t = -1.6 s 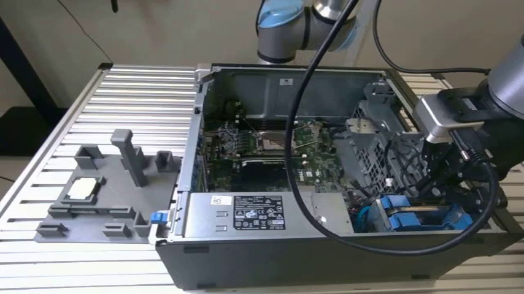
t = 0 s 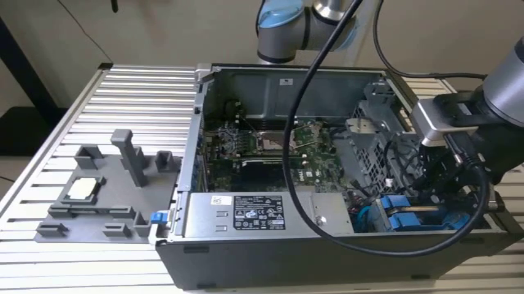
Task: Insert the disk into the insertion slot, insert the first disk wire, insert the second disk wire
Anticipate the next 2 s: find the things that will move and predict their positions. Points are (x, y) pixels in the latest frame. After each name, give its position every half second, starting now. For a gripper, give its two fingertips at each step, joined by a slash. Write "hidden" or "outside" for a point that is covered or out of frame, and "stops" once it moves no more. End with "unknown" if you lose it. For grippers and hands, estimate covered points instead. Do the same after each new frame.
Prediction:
gripper: (421, 188)/(425, 198) (423, 182)/(429, 194) (431, 172)/(437, 185) (436, 164)/(443, 178) (435, 165)/(442, 178)

